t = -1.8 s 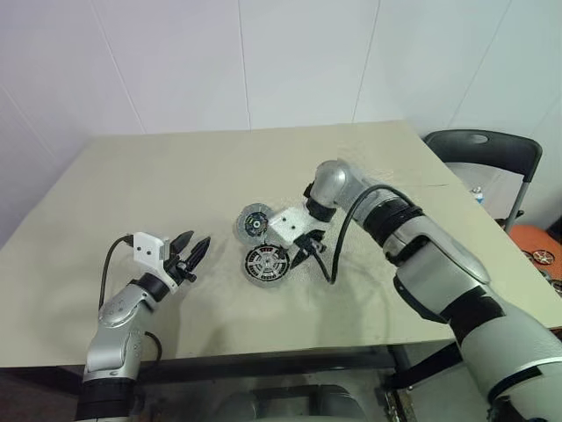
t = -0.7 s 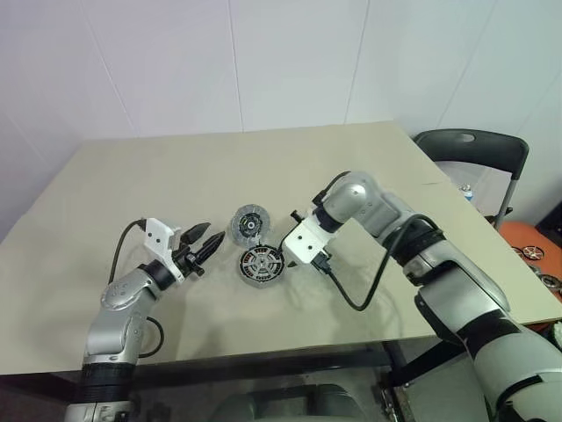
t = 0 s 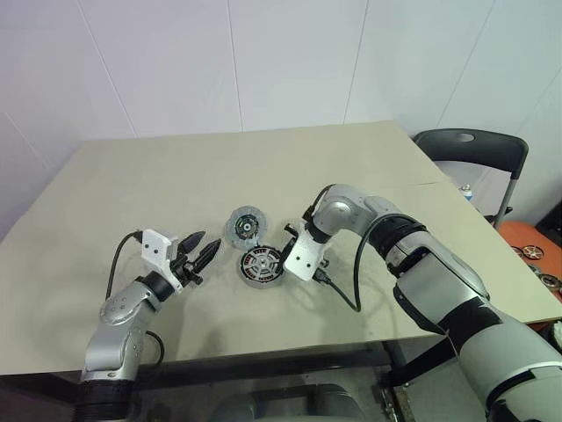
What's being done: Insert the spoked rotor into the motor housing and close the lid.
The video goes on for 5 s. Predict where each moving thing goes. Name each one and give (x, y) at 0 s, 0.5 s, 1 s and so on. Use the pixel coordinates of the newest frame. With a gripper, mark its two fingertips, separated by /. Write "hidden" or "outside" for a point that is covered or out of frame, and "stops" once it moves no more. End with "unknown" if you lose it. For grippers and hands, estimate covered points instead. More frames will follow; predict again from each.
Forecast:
gray motor housing: (261, 267) (251, 265) (292, 257) (261, 268) (253, 270) (256, 268) (260, 267) (264, 266) stops
round gray motor lid: (246, 227) (244, 236) (294, 231) (258, 239) (280, 249) (304, 254) (308, 255) stops
spoked rotor: (261, 264) (252, 259) (292, 251) (261, 263) (252, 266) (255, 264) (260, 263) (265, 262) stops
left gripper: (205, 231)/(221, 239) (205, 229)/(220, 236) (211, 227)/(226, 233) (209, 231)/(224, 238) (208, 229)/(223, 236) (209, 227)/(224, 234) (208, 230)/(223, 237) (207, 229)/(222, 236) (212, 219)/(226, 227) stops
right gripper: (276, 270)/(282, 273) (262, 266)/(272, 273) (290, 254)/(302, 266) (258, 271)/(266, 281) (257, 271)/(263, 281) (265, 270)/(273, 283) (264, 270)/(273, 284) (262, 226)/(266, 231) (338, 234)/(339, 236) (335, 256)/(335, 258) (321, 267)/(323, 270)

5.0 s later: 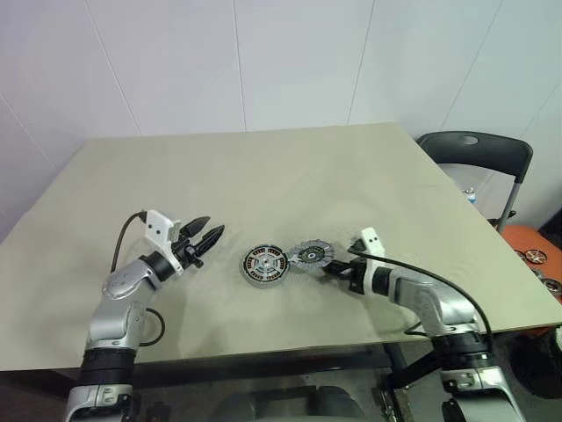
round gray motor lid: (312, 254) (301, 250) (291, 247) (274, 245) (266, 253) (262, 258) stops
left gripper: (211, 217)/(225, 225) (215, 224)/(228, 234) (219, 232)/(230, 243) (222, 236)/(233, 249) (217, 236)/(229, 248) (214, 236)/(225, 247) (212, 233)/(225, 244) (212, 231)/(224, 241) (215, 229)/(227, 240) (218, 226)/(230, 237) (220, 223)/(233, 234)
right gripper: (321, 267)/(323, 270) (310, 260)/(311, 263) (298, 253)/(299, 255) (284, 244)/(284, 247) (272, 249)/(272, 251) (261, 250)/(262, 253) (262, 243)/(262, 246) (259, 238)/(254, 252) (257, 238)/(245, 268) (262, 239)/(248, 265) (268, 239)/(252, 262)

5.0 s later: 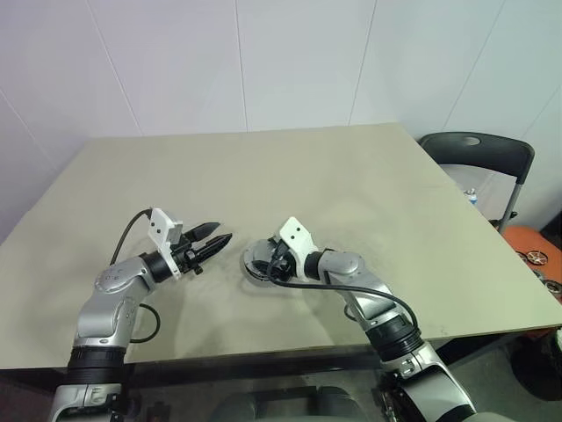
right gripper: (268, 239)/(252, 262) (267, 241)/(250, 268) (266, 242)/(250, 269) (267, 241)/(252, 262) (267, 244)/(252, 263) (264, 247)/(252, 271) (262, 247)/(251, 274) (259, 247)/(248, 274) (258, 246)/(247, 273) (258, 247)/(246, 272) (260, 244)/(247, 267)

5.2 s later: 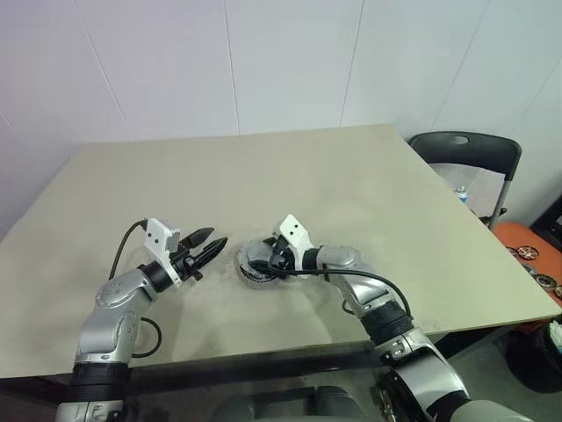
left gripper: (214, 228)/(227, 237) (214, 227)/(228, 236) (214, 227)/(227, 236) (214, 227)/(227, 236) (214, 228)/(227, 237) (213, 229)/(227, 237) (216, 227)/(230, 236) (220, 227)/(233, 236) (237, 229)/(249, 238) (254, 243)/(261, 250) (265, 254)/(269, 258)
right gripper: (263, 241)/(248, 263) (263, 244)/(250, 265) (261, 246)/(249, 271) stops

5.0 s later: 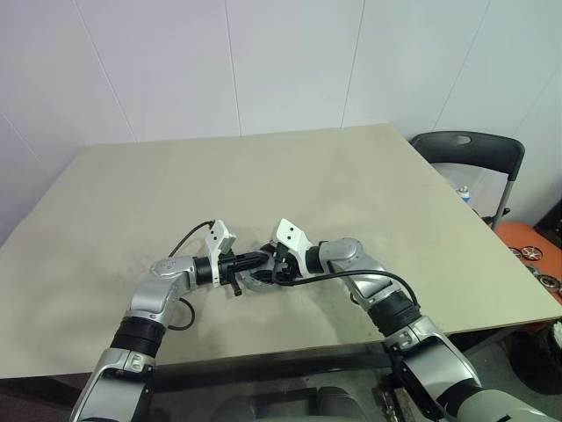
left gripper: (265, 254)/(269, 258) (264, 256)/(268, 259) (264, 253)/(268, 257) (264, 252)/(268, 256) (264, 251)/(268, 253) (262, 252)/(265, 256) (257, 257)/(261, 260) (259, 256)/(263, 259) (257, 257)/(261, 260) (252, 257)/(256, 260) (247, 258)/(251, 260)
right gripper: (259, 249)/(250, 275) (260, 249)/(251, 274) (265, 249)/(255, 276) (272, 246)/(258, 266) (276, 248)/(263, 264) (292, 259)/(291, 262) (278, 255)/(278, 258) (288, 285)/(287, 288) (272, 263)/(284, 267) (262, 266)/(278, 274) (253, 265)/(272, 276)

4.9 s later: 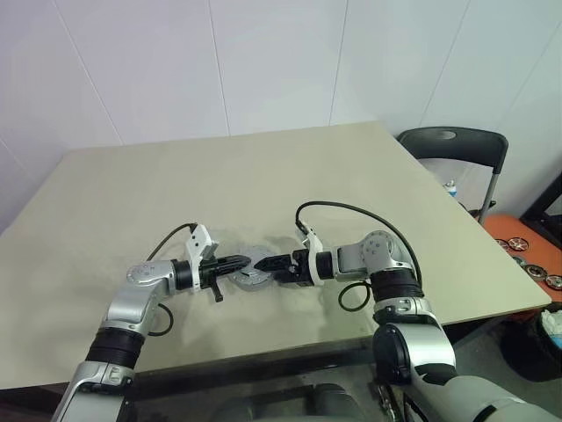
gray motor housing: (252, 269) (251, 268) (249, 265) (247, 264) (245, 263) (245, 260) (244, 251) (243, 243) (246, 240) (251, 240) (254, 240)
round gray motor lid: (252, 265) (251, 264) (249, 261) (247, 260) (245, 259) (245, 257) (243, 247) (241, 238) (245, 235) (251, 235) (254, 235)
left gripper: (248, 258)/(251, 260) (246, 258)/(249, 260) (244, 255)/(248, 258) (239, 253)/(242, 255) (234, 255)/(237, 258) (226, 255)/(229, 257) (214, 249)/(218, 251) (202, 243)/(206, 245) stops
right gripper: (254, 266)/(273, 277) (251, 260)/(270, 273) (253, 254)/(266, 266) (252, 251)/(264, 265) (249, 250)/(262, 264) (250, 247)/(262, 262) (252, 238)/(261, 254) (254, 229)/(260, 246) (263, 228)/(269, 242) (283, 227)/(286, 234) (295, 229)/(285, 235)

